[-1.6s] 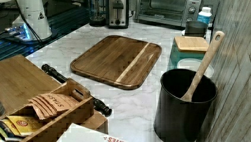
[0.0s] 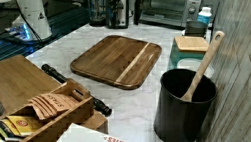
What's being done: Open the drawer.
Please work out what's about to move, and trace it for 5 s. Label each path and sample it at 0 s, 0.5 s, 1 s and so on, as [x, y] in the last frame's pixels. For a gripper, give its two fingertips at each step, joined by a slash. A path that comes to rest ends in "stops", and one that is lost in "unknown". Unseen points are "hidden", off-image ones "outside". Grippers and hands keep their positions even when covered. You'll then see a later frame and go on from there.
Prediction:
wooden drawer with black handle: [50, 105] [50, 105] [50, 105] [50, 105] [50, 105] [50, 105] [50, 105] [50, 105] [50, 105] [61, 99] [78, 89]
black robot gripper: [113, 22]/[136, 25] [100, 38]/[126, 37] [88, 53]/[115, 50] [75, 68]/[104, 63] [70, 77]/[101, 73] [67, 83]/[99, 81] [65, 84]/[96, 83] [64, 85]/[95, 84] [63, 85]/[95, 84] [76, 80]/[106, 78] [98, 72]/[124, 69]

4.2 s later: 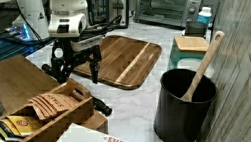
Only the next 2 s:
wooden drawer with black handle: [50, 105] [67, 95] [85, 85] [91, 81] [95, 79]
black robot gripper: [63, 85]/[95, 84] [85, 77]/[113, 75] [107, 69]/[131, 66] [113, 65]/[136, 62] [117, 63]/[138, 60]

